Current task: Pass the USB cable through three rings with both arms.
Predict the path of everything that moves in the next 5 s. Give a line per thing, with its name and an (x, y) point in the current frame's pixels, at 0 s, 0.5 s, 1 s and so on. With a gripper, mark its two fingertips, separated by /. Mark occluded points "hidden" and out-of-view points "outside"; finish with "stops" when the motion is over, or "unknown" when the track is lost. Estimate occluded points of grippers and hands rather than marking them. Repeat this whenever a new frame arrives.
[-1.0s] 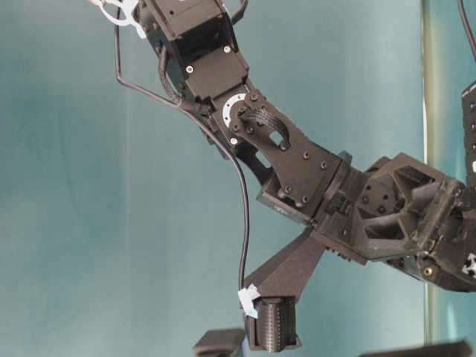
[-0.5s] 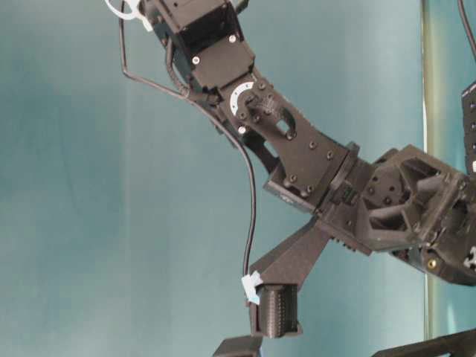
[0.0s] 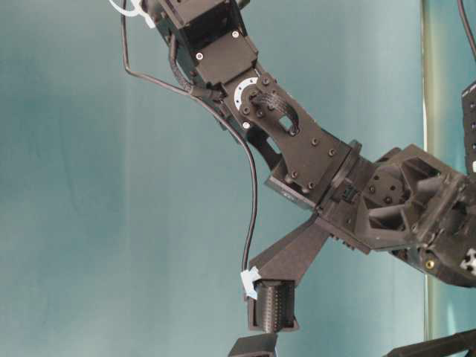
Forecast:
black USB cable: hidden hidden hidden hidden hidden hidden (457, 340) (450, 343) (437, 340) (420, 337) (419, 338)
right gripper: outside outside outside outside outside outside (443, 209)/(432, 219) (399, 168)/(390, 177) (393, 132)/(365, 141) (391, 126)/(362, 137) (396, 120)/(368, 133)

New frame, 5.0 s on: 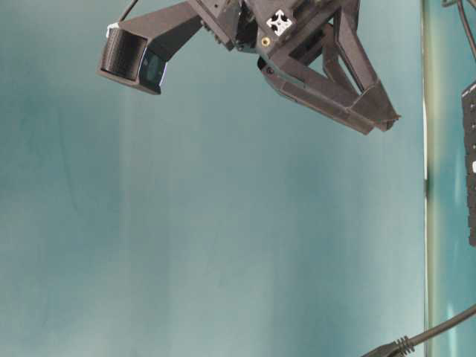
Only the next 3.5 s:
right gripper: (396, 120)/(368, 133) (390, 126)/(361, 138) stops

